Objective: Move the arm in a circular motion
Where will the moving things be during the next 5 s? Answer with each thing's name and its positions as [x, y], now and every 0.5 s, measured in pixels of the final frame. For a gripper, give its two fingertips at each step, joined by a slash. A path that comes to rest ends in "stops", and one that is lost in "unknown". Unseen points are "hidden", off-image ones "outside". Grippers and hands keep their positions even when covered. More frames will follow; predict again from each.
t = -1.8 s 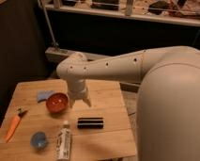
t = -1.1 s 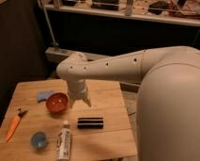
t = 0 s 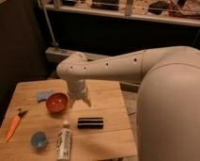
robot's right gripper: [70, 106]/[89, 104] [70, 104]/[89, 102] [68, 90]/[87, 86] [68, 69]/[86, 64] [81, 55]/[99, 50] [103, 61]/[122, 59] [115, 80]/[135, 79] [92, 97]/[110, 91] [63, 100]/[79, 88] [56, 77]/[71, 66] [75, 63]/[91, 55]

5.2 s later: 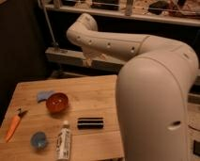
robot's right gripper: [87, 63]/[103, 58] [110, 76]/[128, 73] [90, 90]/[107, 84] [61, 92]/[76, 80] [53, 75]/[68, 63] [81, 62]/[98, 55] [111, 70]/[130, 67] [105, 91]/[123, 85] [74, 104]/[91, 93] [53, 88]/[68, 75] [73, 66]/[89, 56]

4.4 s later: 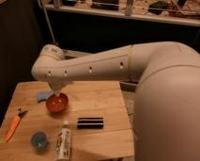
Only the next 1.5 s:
robot's right gripper: [55, 94]/[70, 80] [66, 69]/[82, 58] [104, 67]/[122, 61] [113, 82]/[131, 76]

